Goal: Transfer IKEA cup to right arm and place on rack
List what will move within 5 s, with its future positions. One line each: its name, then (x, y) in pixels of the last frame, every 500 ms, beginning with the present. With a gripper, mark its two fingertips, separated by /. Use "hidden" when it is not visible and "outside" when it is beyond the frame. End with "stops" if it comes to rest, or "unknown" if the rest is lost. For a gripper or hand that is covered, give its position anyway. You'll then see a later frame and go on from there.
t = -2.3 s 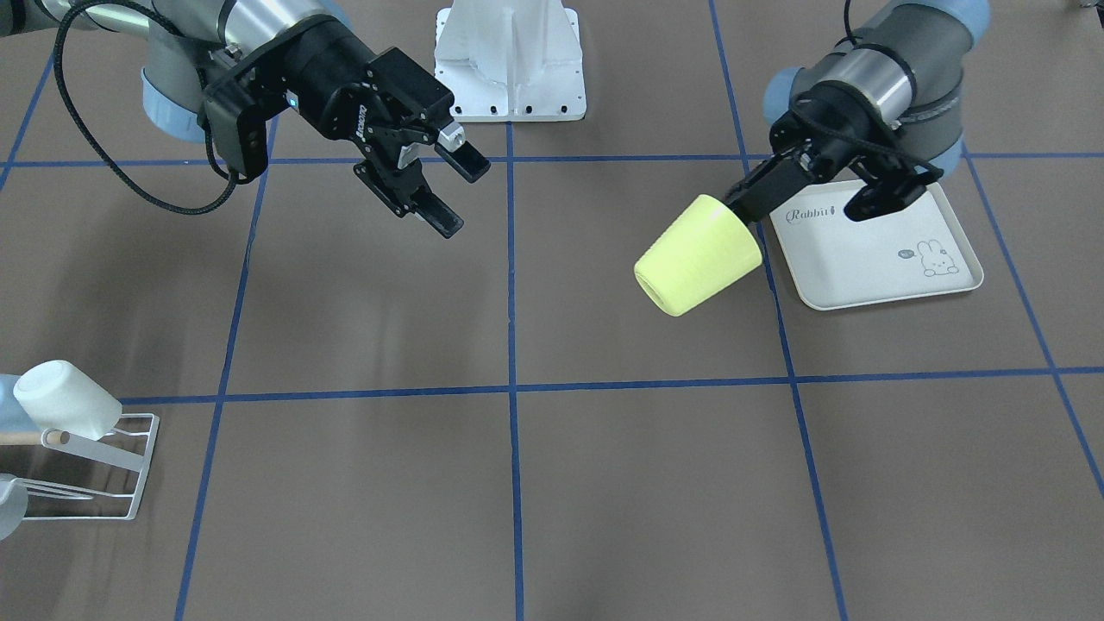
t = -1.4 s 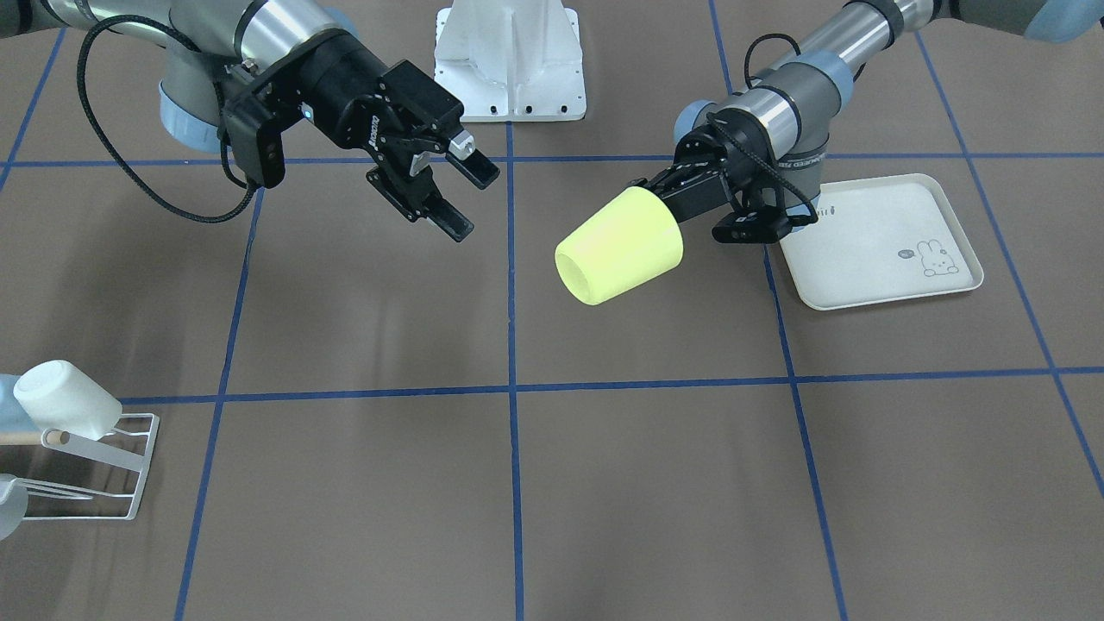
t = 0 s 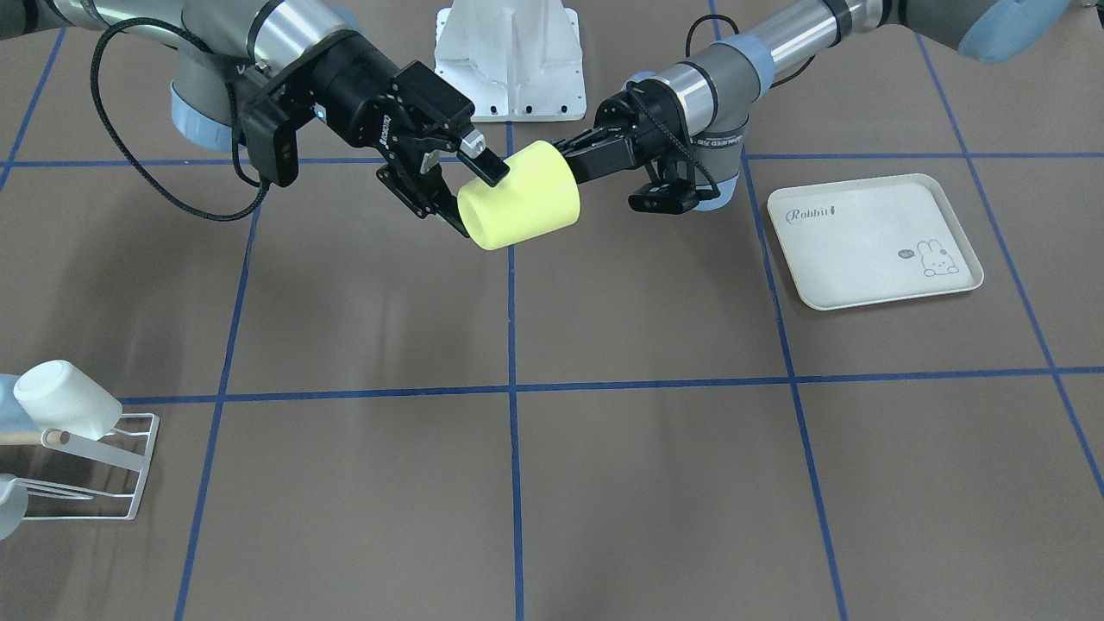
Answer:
yellow-green plastic cup: (519, 195) (509, 190) (499, 184) (496, 179) (499, 175) (457, 195) (396, 235) (296, 313) (173, 386) (49, 458) (4, 494)
robot's left gripper: (516, 191)/(517, 191) (503, 185)/(504, 185) (495, 180)/(495, 180) (490, 175)/(491, 175) (486, 178)/(511, 176) (488, 176)/(531, 168) (508, 195)/(544, 173) (590, 250)/(592, 203) (678, 294)/(654, 245) (759, 335)/(715, 292) (873, 347)/(813, 310)
robot's right gripper: (500, 180)/(475, 228) (502, 179)/(477, 227) (502, 178)/(477, 226) (503, 189)/(482, 228) (503, 193)/(485, 228) (483, 201)/(467, 236) (383, 256)/(371, 291) (293, 334)/(267, 356) (204, 407)/(154, 417) (40, 497)/outside outside

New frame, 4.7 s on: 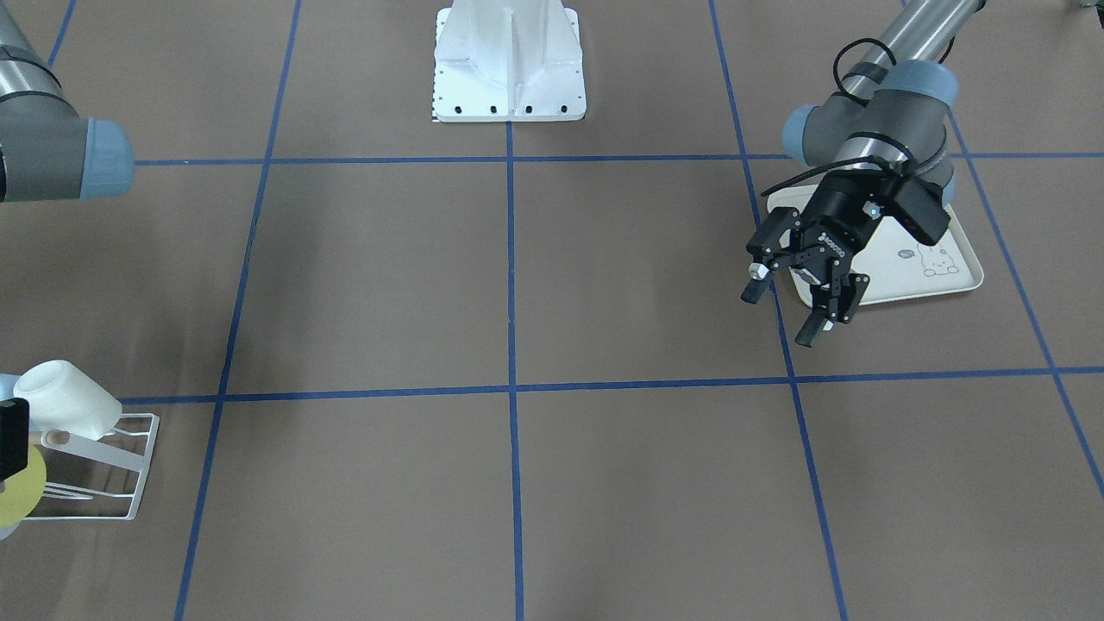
yellow-green plastic cup: (5, 483) (3, 500) (2, 516) (16, 514) (30, 512) (42, 510) stops
robot's left gripper: (796, 343)/(746, 303) (928, 348)/(863, 311) (1024, 341)/(951, 308) (1038, 336)/(966, 305) (1038, 335)/(967, 304) (1038, 335)/(966, 305) (1039, 335)/(967, 304) (1072, 334)/(996, 305) outside/(1075, 302) outside outside
robot's right gripper: outside outside outside outside (9, 515)/outside (43, 503)/outside (16, 488)/outside outside outside outside outside

